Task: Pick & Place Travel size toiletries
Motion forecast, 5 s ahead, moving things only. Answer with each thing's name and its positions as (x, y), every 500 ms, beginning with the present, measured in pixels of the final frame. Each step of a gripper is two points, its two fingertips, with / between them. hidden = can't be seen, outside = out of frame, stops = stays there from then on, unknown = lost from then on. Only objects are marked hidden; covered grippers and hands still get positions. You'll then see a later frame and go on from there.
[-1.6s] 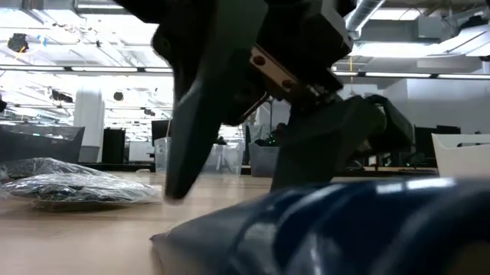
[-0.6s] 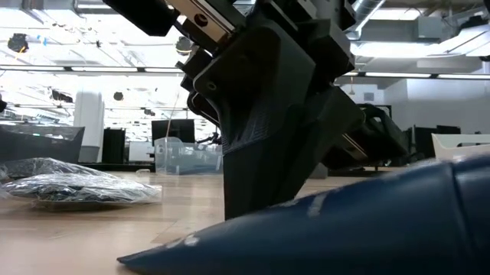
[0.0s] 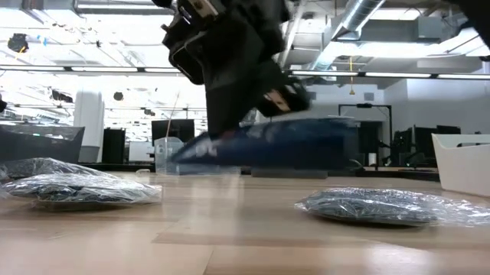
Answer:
dark blue toiletry tube: (272, 145) (278, 134) (285, 124) (286, 132) hidden hidden hidden hidden hidden hidden hidden
robot's left gripper: outside outside outside outside outside outside outside outside outside outside (176, 68)/(163, 53)
robot's right gripper: (229, 138)/(229, 138) (236, 116)/(236, 116) (269, 116)/(269, 116) (276, 125)/(276, 125) (267, 124)/(276, 125) outside outside (384, 34)/(384, 34) (375, 63)/(375, 63) (371, 86)/(371, 86) (373, 83)/(373, 83)

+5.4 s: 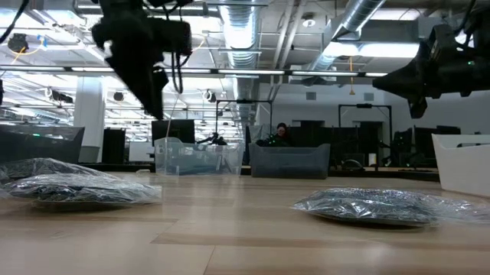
dark round item in clear plastic bag: (52, 174) (52, 174) (60, 170) (70, 172) (69, 173) (67, 174) (67, 174) (69, 174) (77, 174) (85, 144) (100, 74)
robot's left gripper: (162, 119)/(153, 111) (136, 161)/(121, 167) (130, 182)/(114, 193) (124, 185)/(123, 185) (156, 134)/(156, 134) (125, 119)/(118, 114) (106, 123)/(40, 112) (96, 166)/(25, 172) (98, 182)/(57, 192) (88, 173)/(84, 174) (115, 44)/(114, 43)

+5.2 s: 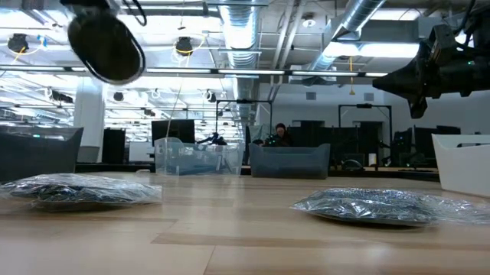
dark round item in clear plastic bag: (106, 46) (3, 49) hidden hidden hidden hidden hidden hidden hidden hidden hidden
dark round item in clear plastic bag: (80, 190) (80, 190) (80, 190) (80, 190) (80, 190) (80, 190) (81, 191) (80, 189) (75, 179) (67, 142) (53, 97)
robot's left gripper: (109, 11)/(109, 11) outside outside outside (120, 70)/(102, 46) (170, 110)/(146, 87) (169, 168)/(144, 154) (164, 195)/(140, 188) (138, 194)/(137, 194) (144, 123)/(144, 123) (108, 91)/(108, 91)

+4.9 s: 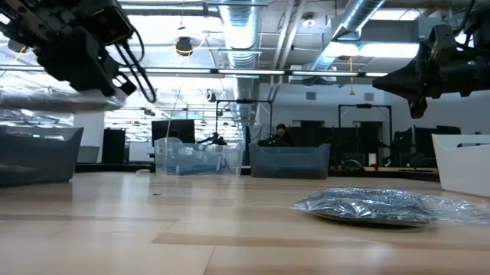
dark round item in clear plastic bag: (55, 102) (44, 79) (24, 62) (13, 87) (7, 110) (9, 131) hidden hidden hidden hidden hidden
robot's left gripper: (114, 95)/(114, 95) (93, 78)/(93, 78) (59, 73)/(59, 73) (26, 88)/(26, 88) (4, 105)/(4, 105) (21, 119)/(21, 119) (42, 108)/(29, 89) (166, 9)/outside (258, 37)/(244, 1) (305, 112)/(297, 94) (363, 141)/(364, 127)

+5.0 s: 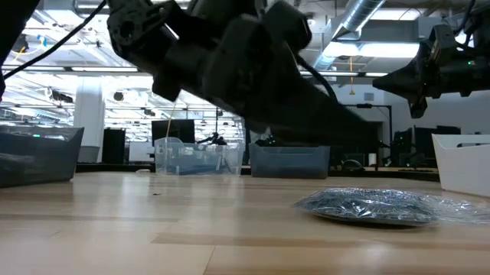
dark round item in clear plastic bag: (381, 207) (379, 207) (373, 189) (361, 168) (310, 142) (182, 88) (101, 70) (33, 71) hidden (9, 105) hidden
robot's left gripper: (363, 141)/(364, 127) (365, 206)/(365, 206) (353, 204)/(352, 203) (352, 121)/(350, 116) (308, 87)/(308, 87) (179, 45)/(179, 45) (118, 40)/(118, 40) (38, 38)/(38, 38) outside outside (23, 89)/(21, 86)

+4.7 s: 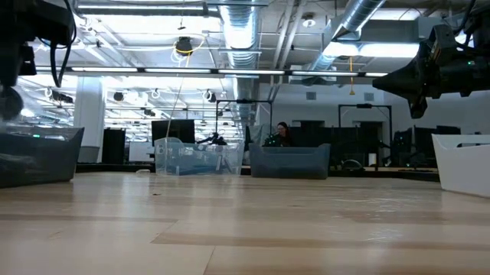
robot's left gripper: (8, 85)/(8, 85) (26, 91)/(19, 80) (99, 48)/(69, 14) (27, 116)/outside (37, 206)/outside (79, 182)/(48, 183) (41, 103)/(12, 91) (12, 155)/outside outside outside (50, 161)/(50, 161)

